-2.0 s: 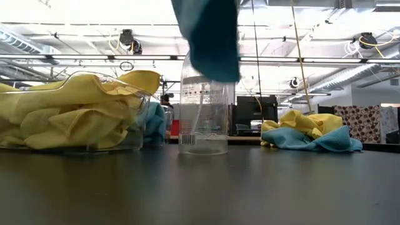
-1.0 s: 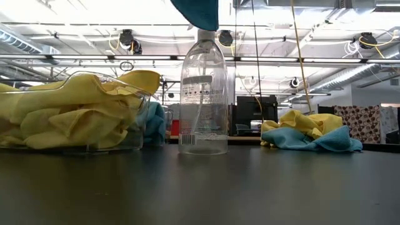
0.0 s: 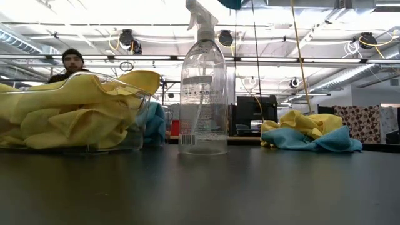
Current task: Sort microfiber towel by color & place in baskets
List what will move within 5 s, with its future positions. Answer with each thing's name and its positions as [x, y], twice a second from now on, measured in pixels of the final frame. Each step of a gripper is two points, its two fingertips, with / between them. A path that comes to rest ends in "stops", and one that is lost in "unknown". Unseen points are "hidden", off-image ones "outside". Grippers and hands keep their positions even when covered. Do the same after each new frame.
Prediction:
blue microfiber towel: [230, 2] [228, 7] [230, 13] [223, 23] [217, 36] [209, 42] [206, 44] [194, 47] [164, 53] [146, 86] [145, 96]
left gripper: outside [201, 27]/[206, 21] [204, 48]/[210, 40] [198, 59]/[207, 51] [197, 64]/[207, 53] [200, 64]/[210, 52] [202, 65]/[209, 56] [191, 66]/[194, 61] [159, 70]/[162, 66] [130, 94]/[134, 93] [131, 104]/[137, 103]
right gripper: outside outside [220, 1]/[222, 0] [210, 15]/[210, 11] [203, 35]/[202, 31] [198, 41]/[197, 37] [195, 44]/[194, 37] [201, 52]/[197, 43] [211, 64]/[204, 55] [211, 68]/[206, 59] [212, 70]/[207, 62]

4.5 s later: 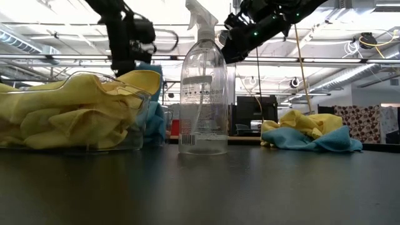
blue microfiber towel: [146, 86] [145, 96] [144, 107] [146, 109] [146, 109] [146, 110] [145, 114] stops
left gripper: [130, 94]/[134, 93] [131, 104]/[137, 103] [131, 114]/[140, 112] [123, 101]/[136, 100] [125, 92]/[133, 91] [143, 98]/[147, 97] [145, 115]/[149, 114] [145, 116]/[149, 115] [147, 96]/[150, 95] [146, 93]/[150, 92] [142, 104]/[146, 102]
right gripper: [211, 68]/[206, 59] [212, 70]/[207, 62] [213, 71]/[208, 64] [214, 72]/[209, 65] [214, 72]/[209, 65] [215, 74]/[210, 67] [217, 76]/[212, 69] [226, 75]/[222, 70] [244, 71]/[242, 68] [262, 73]/[259, 71] [278, 79]/[275, 77]

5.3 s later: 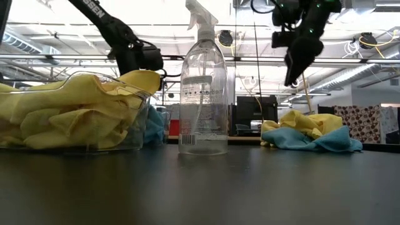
yellow microfiber towel: [310, 124] [310, 124] [310, 124] [310, 124] [310, 124] [309, 125] [291, 103] [268, 75] [243, 51] [216, 35] [188, 22]
left gripper: [138, 119]/[141, 118] [140, 109]/[144, 108] [161, 78]/[164, 77] [179, 49]/[181, 46] [185, 44]/[187, 40] [184, 48]/[187, 44] [184, 41]/[186, 35] [185, 31]/[185, 24] [185, 20]/[186, 12] [189, 15]/[190, 5] [196, 14]/[195, 2]
right gripper: [288, 87]/[284, 85] [298, 92]/[295, 91] [312, 106]/[309, 104] [323, 116]/[319, 115] [326, 120]/[322, 118] [321, 125]/[317, 124] [303, 97]/[299, 95] [282, 60]/[279, 58] [256, 33]/[254, 30] [232, 17]/[230, 14] [211, 2]/[209, 0]

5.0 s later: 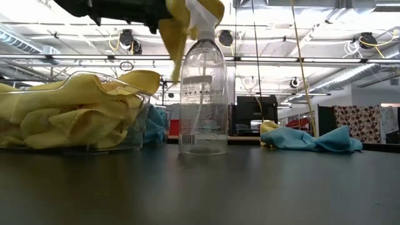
yellow microfiber towel: [188, 22] [187, 21] [182, 23] [157, 24] [112, 43] [80, 73] [75, 84] [73, 94] [71, 95] [71, 87] [69, 80]
left gripper: [196, 14]/[195, 2] [199, 9]/[198, 1] [197, 6]/[196, 1] [165, 8]/[167, 4] [112, 31]/[116, 28] [73, 66]/[78, 64] [64, 83]/[80, 82] [58, 101]/[91, 101] [53, 101]/[98, 99] [51, 86]/[105, 78] [76, 62]/[103, 64]
right gripper: [211, 2]/[209, 0] outside outside [203, 13]/[201, 7] [210, 26]/[206, 16] [214, 30]/[210, 20] [214, 32]/[211, 22] [214, 33]/[211, 23] [214, 34]/[211, 25] [216, 37]/[212, 31] [224, 43]/[217, 40]

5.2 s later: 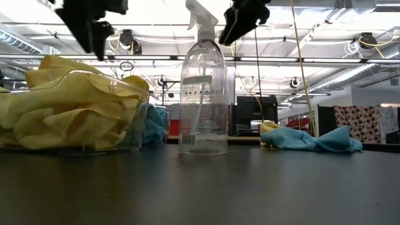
blue microfiber towel: [312, 139] [312, 139] [312, 139] [312, 139] [312, 139] [315, 137] [298, 104] [270, 62] [244, 41] [226, 36] [217, 33]
left gripper: [88, 53]/[101, 61] [148, 39]/[150, 41] [168, 39]/[171, 37] [171, 39]/[174, 36] [175, 39]/[177, 35] [176, 38]/[178, 34] [179, 34]/[181, 30] [187, 24]/[188, 19] [201, 15]/[201, 7] [216, 19]/[216, 7] [217, 18]/[218, 13]
right gripper: [227, 46]/[219, 43] [252, 62]/[245, 63] [289, 102]/[280, 103] [300, 124]/[291, 123] [310, 147]/[302, 142] [311, 147]/[308, 145] [293, 89]/[290, 88] [268, 38]/[266, 35] [243, 13]/[242, 10] [217, 3]/[217, 0] [212, 4]/[212, 0]

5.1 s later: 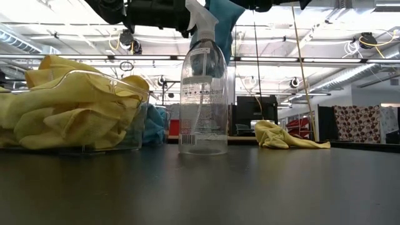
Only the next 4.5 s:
blue microfiber towel: [216, 32] [185, 45] [154, 58] [137, 80] [129, 109] stops
left gripper: [217, 18]/[218, 14] [191, 34]/[193, 31] [165, 50]/[168, 47] [143, 73]/[147, 70] [124, 99]/[129, 97] [123, 112]/[127, 111] [117, 109]/[132, 106] [116, 97]/[129, 95] [127, 77]/[134, 74] [147, 45]/[151, 41]
right gripper: [211, 4]/[211, 0] [217, 19]/[216, 14] [223, 34]/[221, 29] [228, 42]/[224, 37] [231, 46]/[227, 42] [229, 44]/[226, 40] [231, 47]/[227, 43] [232, 47]/[228, 43] [239, 57]/[235, 53] [257, 81]/[252, 77]

